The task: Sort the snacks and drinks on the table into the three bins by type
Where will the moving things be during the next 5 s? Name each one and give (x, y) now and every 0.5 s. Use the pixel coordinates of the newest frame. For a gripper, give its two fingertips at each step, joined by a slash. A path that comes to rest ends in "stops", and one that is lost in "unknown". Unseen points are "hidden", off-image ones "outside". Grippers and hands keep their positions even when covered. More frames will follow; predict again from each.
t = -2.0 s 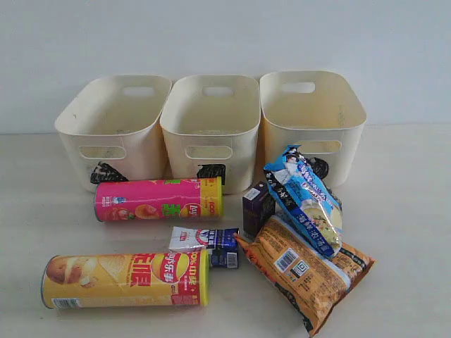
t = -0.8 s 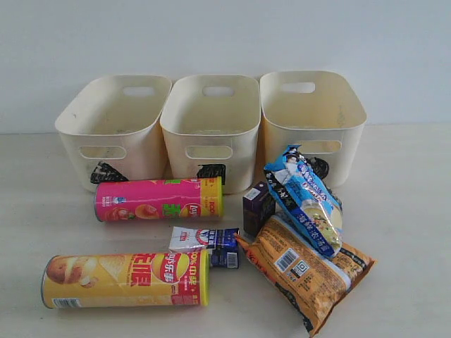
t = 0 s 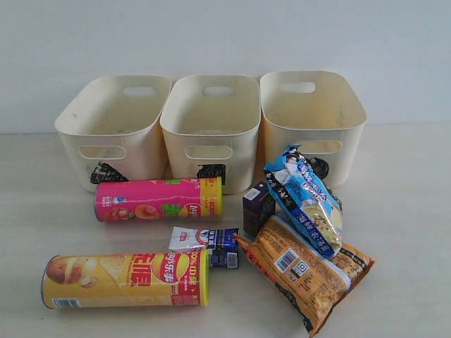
blue noodle bag: (304, 201) (304, 201) (304, 201) (304, 201) (304, 201) (305, 203) (310, 189) (335, 151) (370, 66) (347, 31) (317, 48)
robot's right gripper: outside (382, 207)/(383, 207) (288, 220)/(352, 192) (285, 226)/(347, 195) (282, 216)/(340, 184) (296, 211)/(315, 201) (297, 185)/(318, 179) (319, 152)/(344, 148) (366, 29)/(392, 32) (325, 31)/(345, 36) (303, 58)/(320, 62)

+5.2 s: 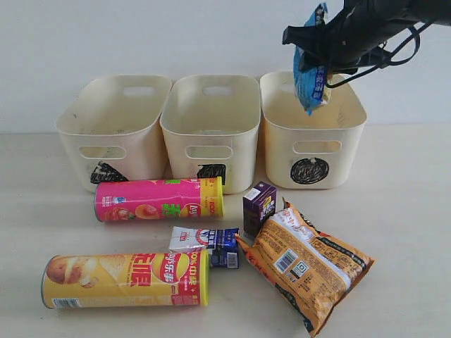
blue noodle bag: (312, 61) (285, 120) stops
orange noodle bag: (304, 268) (304, 268) (304, 268) (304, 268) (304, 268) (304, 268) (304, 268) (304, 268) (304, 268) (303, 266) (309, 242)
robot's right gripper: (298, 66)/(322, 71) (293, 52)/(333, 60) (327, 63)/(327, 63) (393, 117)/(394, 117) (366, 235)/(367, 235) (304, 325)/(305, 324) (282, 304)/(323, 246) (261, 304)/(301, 250) (254, 291)/(304, 240) (259, 284)/(310, 247) (263, 281)/(300, 253)

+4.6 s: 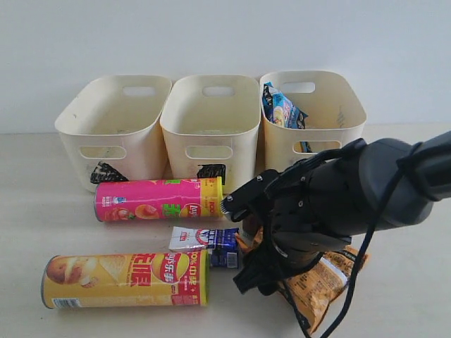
orange noodle bag: (302, 265) (310, 236) (318, 207) (326, 177) (325, 74) (304, 74) (306, 111) (312, 125) stops
robot's right gripper: (264, 280)/(305, 251) (262, 279)/(299, 253) (270, 240)/(302, 221) (290, 179)/(327, 159) (296, 56)/(329, 40) (282, 69)/(307, 58) (275, 65)/(310, 49) (337, 81)/(338, 81) (434, 54)/(437, 54) outside outside

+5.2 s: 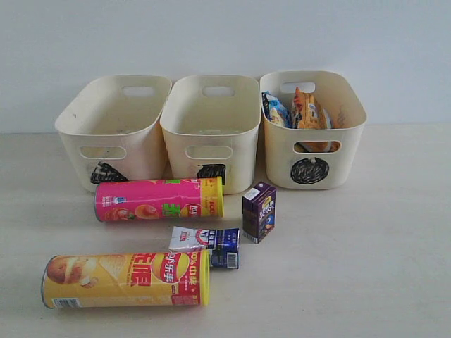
yellow chip can: (125, 280) (125, 280) (125, 280) (125, 280) (125, 280) (125, 280) (125, 280) (125, 280) (120, 262) (90, 173) (61, 84)
robot's left gripper: outside outside outside outside outside/(0, 196) (102, 214)/(111, 275) (127, 234)/(122, 297) (138, 249)/(132, 307) (133, 265)/(129, 308) (88, 251)/(101, 292) (41, 116)/(85, 130)

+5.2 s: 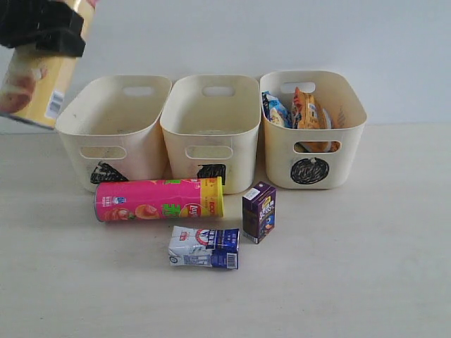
yellow chip can: (49, 48) (85, 25) (107, 71) (124, 130) (125, 138) (121, 137) stops
robot's left gripper: (33, 44)/(81, 51) (76, 10)/(117, 8) (88, 64)/(123, 62) (74, 45)/(127, 42) (59, 28)/(62, 28) (62, 59)/(64, 59) (115, 162)/(115, 165) (129, 162)/(137, 207) (138, 151)/(143, 203) (142, 154)/(147, 211) (158, 163)/(156, 219)

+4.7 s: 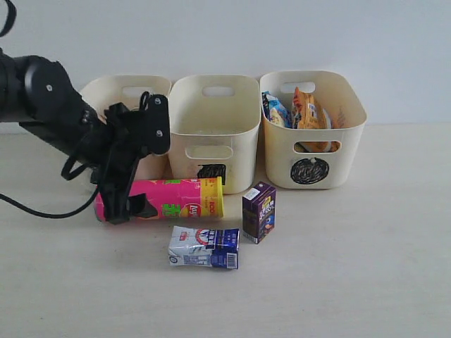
pink chip can: (159, 200) (159, 200) (159, 200) (150, 203) (123, 183) (97, 90) (55, 2) (91, 29) (116, 63) (134, 114) (138, 124)
robot's left gripper: (150, 156)/(152, 214) (160, 171)/(157, 225) (167, 176)/(164, 226) (163, 188)/(161, 225) (130, 168)/(144, 205) (90, 84)/(131, 102) outside (88, 25)/(124, 22) (101, 54)/(135, 52) (94, 53)/(138, 51) (86, 35)/(90, 34)

